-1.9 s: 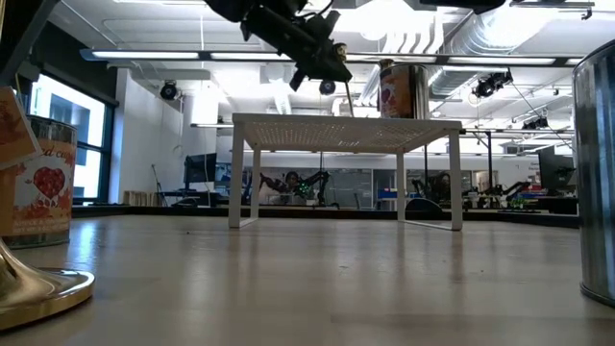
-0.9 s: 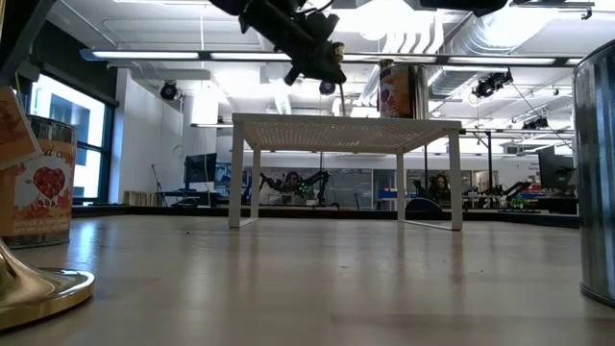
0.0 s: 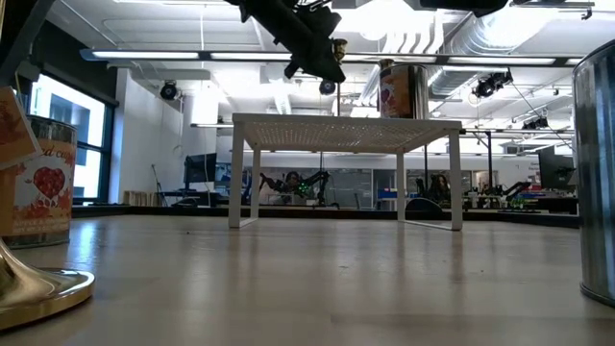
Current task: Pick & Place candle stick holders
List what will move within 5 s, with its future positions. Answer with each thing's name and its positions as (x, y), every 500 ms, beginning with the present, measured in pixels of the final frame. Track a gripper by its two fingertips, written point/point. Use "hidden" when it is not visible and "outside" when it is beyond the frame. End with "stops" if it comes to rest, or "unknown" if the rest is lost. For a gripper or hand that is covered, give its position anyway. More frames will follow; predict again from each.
robot's left gripper: (340, 77)/(341, 77) (340, 77)/(341, 76) (338, 79)/(343, 75) (334, 83)/(342, 77) (313, 82)/(325, 71) (253, 63)/(262, 48) (233, 58)/(244, 44) (223, 37)/(232, 39) (225, 8)/(234, 11) (212, 5)/(226, 11) (189, 22)/outside

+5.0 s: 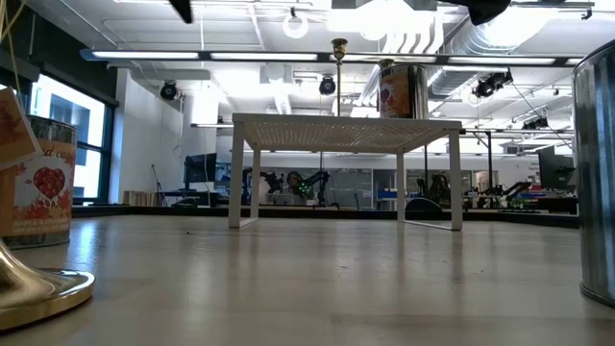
candle tin with orange label: (33, 181) (33, 181) (33, 181) (33, 181) (33, 181) (33, 174) (34, 167) (38, 178) (38, 181) stops
robot's left gripper: (189, 22)/outside (134, 9)/outside (51, 63)/(56, 41) (60, 75)/(71, 45) (28, 109)/(27, 100) (28, 133)/(15, 134) (9, 150)/outside (19, 139)/(3, 141) (22, 137)/(7, 138) (35, 140)/(26, 139) (45, 141)/(37, 139)

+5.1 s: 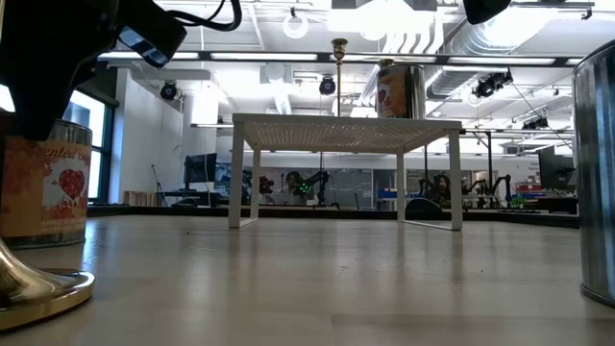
robot's left gripper: (45, 141)/(38, 139) (48, 141)/(41, 140) (51, 133)/(42, 124) (63, 88)/(56, 90) (67, 94)/(58, 92) (83, 97)/(71, 93) (103, 101)/(99, 93) (168, 94)/(184, 45) (171, 93)/(161, 42) (154, 99)/(148, 57) (173, 95)/(186, 49)

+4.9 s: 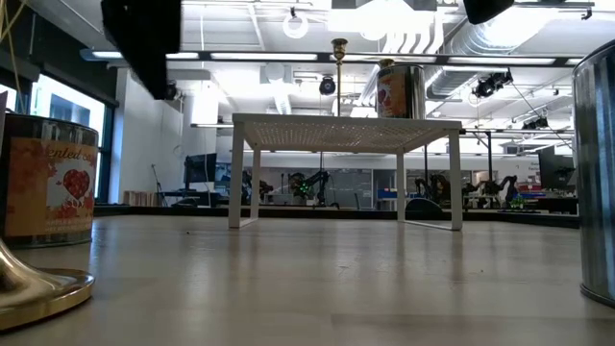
robot's left gripper: (162, 97)/(171, 52) (122, 101)/(135, 52) (77, 88)/(99, 76) (69, 82)/(92, 67) (35, 98)/(59, 88) (37, 105)/(60, 85) (46, 105)/(70, 81) (30, 100)/(48, 81) (47, 102)/(66, 88) (47, 116)/(70, 104) (30, 130)/(45, 128)

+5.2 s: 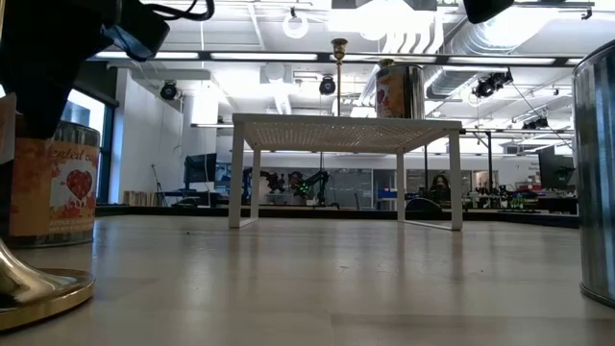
candle tin with orange label: (49, 181) (50, 181) (54, 181) (57, 180) (56, 177) (88, 128) (143, 48) (190, 13) (232, 7) (274, 2) (276, 2)
robot's left gripper: (31, 134)/(43, 133) (40, 144)/(53, 146) (38, 168)/(49, 169) (41, 169)/(57, 168) (28, 169)/(41, 163) (45, 169)/(54, 161) (108, 71)/(123, 50) outside outside (259, 1)/outside (258, 3)/outside

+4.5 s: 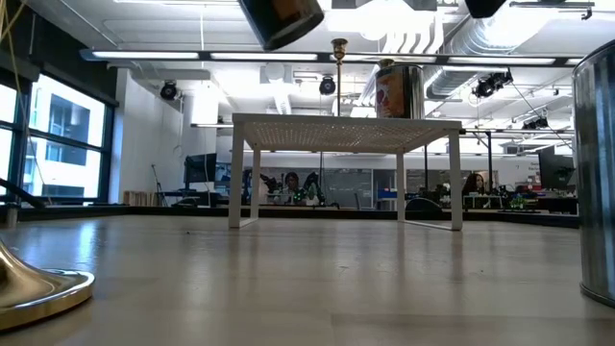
candle tin with orange label: (274, 2) (276, 2) (278, 1) (279, 1) (279, 2) (279, 2) (279, 2) (279, 2) (282, 11) (285, 19) (293, 14)
robot's left gripper: (259, 1)/outside (258, 3)/outside (261, 2)/outside (261, 4)/outside (260, 4)/outside (260, 4)/outside (260, 4)/outside (260, 3)/outside (262, 6)/outside (267, 21)/outside (276, 5)/outside

